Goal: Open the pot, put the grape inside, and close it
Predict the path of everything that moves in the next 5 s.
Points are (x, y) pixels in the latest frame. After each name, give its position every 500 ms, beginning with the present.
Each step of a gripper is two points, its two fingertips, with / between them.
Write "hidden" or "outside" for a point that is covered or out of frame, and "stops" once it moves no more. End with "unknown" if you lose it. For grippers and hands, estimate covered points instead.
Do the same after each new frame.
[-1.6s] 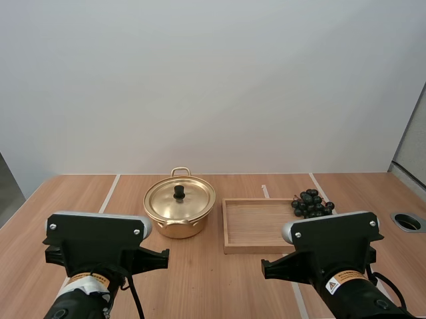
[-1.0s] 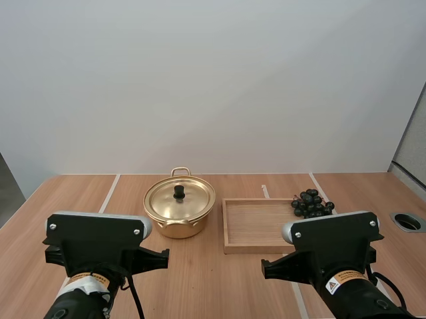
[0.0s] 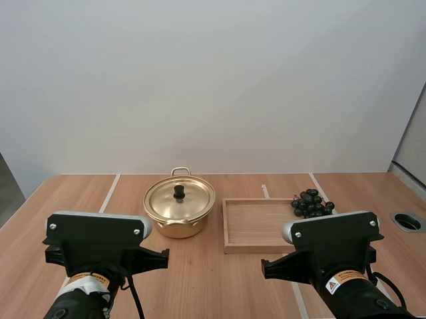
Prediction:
robot's left gripper: (125, 226)/(125, 226) (125, 226)/(125, 226) (119, 185)/(119, 185) (120, 128)/(120, 128) (116, 116)/(117, 116) (96, 113)/(142, 129) (137, 140)/(169, 153) (168, 157)/(195, 170) (172, 168)/(196, 178) (167, 180)/(191, 191) (168, 186)/(192, 196)
robot's right gripper: (297, 237)/(297, 237) (297, 237)/(297, 237) (303, 188)/(303, 188) (297, 134)/(297, 134) (296, 127)/(296, 127) (276, 129)/(317, 120) (279, 139)/(317, 129) (281, 154)/(316, 144) stops

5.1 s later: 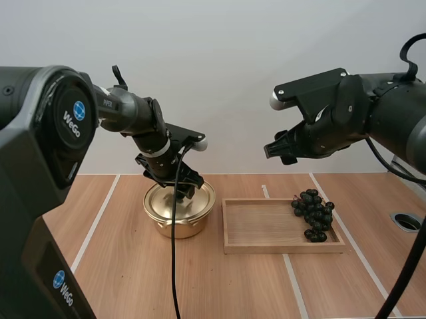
gold pot lid with black knob: (180, 198) (179, 175) (179, 152) (173, 113) (162, 74) (160, 71) (161, 72) (161, 72) (162, 71) (162, 70) (162, 68)
robot's left gripper: (168, 184)/(192, 195) (175, 191)/(185, 196) (176, 181)/(185, 184) (168, 96)/(179, 101) (151, 58)/(165, 65) (151, 60)/(165, 66) (152, 61)/(166, 66) (152, 61)/(166, 66) (152, 60)/(166, 66) stops
robot's right gripper: (281, 153)/(316, 143) (281, 153)/(316, 143) (283, 152)/(319, 142) (296, 166)/(330, 155) (302, 189)/(333, 180) (299, 195)/(329, 186) (306, 190)/(335, 184) (300, 201)/(327, 195) (296, 206)/(323, 201) (295, 208)/(322, 203) (297, 208)/(317, 205)

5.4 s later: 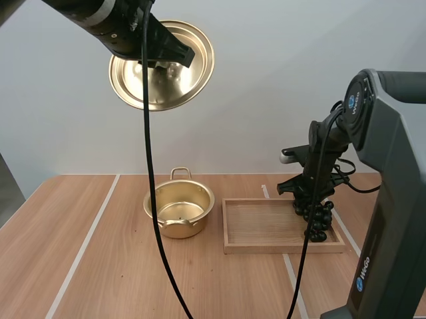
gold pot lid with black knob: (162, 65) (162, 65) (149, 29) (138, 0) hidden hidden hidden hidden hidden hidden hidden
bunch of dark grapes: (314, 214) (317, 201) (291, 170) (258, 147) (203, 156) (185, 173) (181, 182) (183, 189) (185, 196) (185, 201) (184, 204)
robot's left gripper: (152, 54)/(166, 60) (152, 53)/(166, 59) (141, 6)/(157, 12) outside outside outside outside outside outside outside outside
robot's right gripper: (296, 205)/(315, 202) (299, 186)/(315, 183) (288, 161)/(303, 159) (239, 128)/(253, 126) (181, 138)/(194, 134) (162, 162)/(175, 157) (163, 172)/(175, 167) (165, 184)/(176, 179) (169, 195)/(180, 189) (174, 197)/(184, 191) (172, 211)/(182, 204)

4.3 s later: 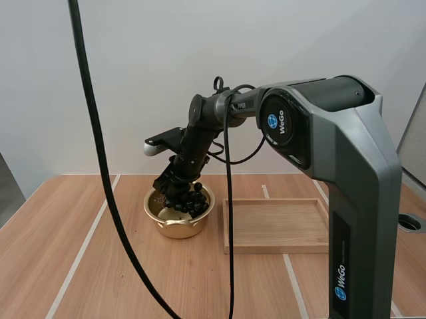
robot's left gripper: outside outside outside outside outside outside outside outside outside outside (132, 25)/(148, 32)
robot's right gripper: (171, 197)/(181, 191) (174, 202)/(184, 196) (172, 214)/(181, 208) (172, 214)/(181, 208) (169, 217)/(186, 205) (169, 217)/(187, 204) (166, 215)/(184, 201) (161, 201)/(180, 186) (159, 180)/(178, 164) (181, 147)/(203, 132) (282, 99)/(299, 93)

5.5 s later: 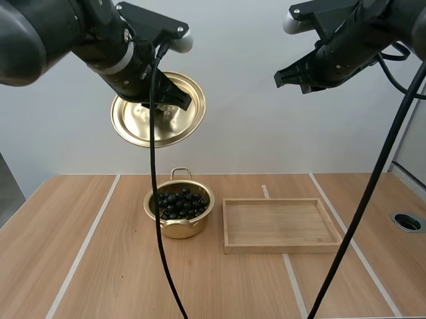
gold pot lid with black knob: (158, 110) (174, 143) (176, 167) (177, 179) (177, 191) (178, 197) stops
robot's left gripper: (151, 98)/(164, 103) (167, 135)/(178, 138) (170, 160)/(181, 163) (172, 171)/(182, 174) (173, 185)/(182, 188) (173, 191)/(182, 194) (173, 191)/(183, 194) (165, 189)/(188, 198) (164, 184)/(189, 194) (165, 107)/(184, 114) (166, 108)/(166, 108)
robot's right gripper: (304, 88)/(304, 88) (305, 94)/(305, 93) (304, 95)/(305, 95) (304, 95)/(305, 95) (303, 95)/(303, 95) (303, 95)/(303, 95) (302, 95)/(303, 95) (302, 96)/(302, 96) (302, 96)/(302, 96) (302, 96)/(302, 96) (294, 94)/(294, 94)

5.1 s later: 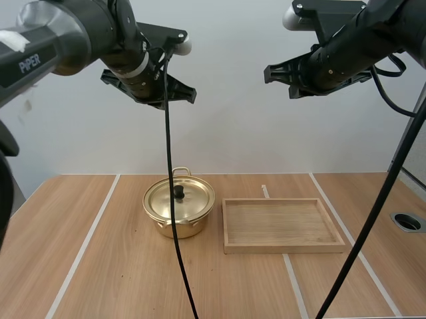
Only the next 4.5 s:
robot's left gripper: (160, 103)/(160, 103) (130, 116)/(130, 116) (116, 162)/(116, 162) (96, 175)/(96, 175) (96, 176)/(96, 176) (92, 172)/(92, 172) (84, 152)/(84, 152) (115, 192)/(115, 192) (125, 220)/(125, 220) (126, 224)/(126, 224)
robot's right gripper: (293, 93)/(293, 93) (302, 123)/(302, 123) (303, 163)/(303, 163) (305, 180)/(305, 180) (305, 181)/(305, 181) (301, 179)/(301, 179) (307, 205)/(308, 205) (303, 229)/(303, 229) (299, 236)/(300, 236) (299, 236)/(300, 236)

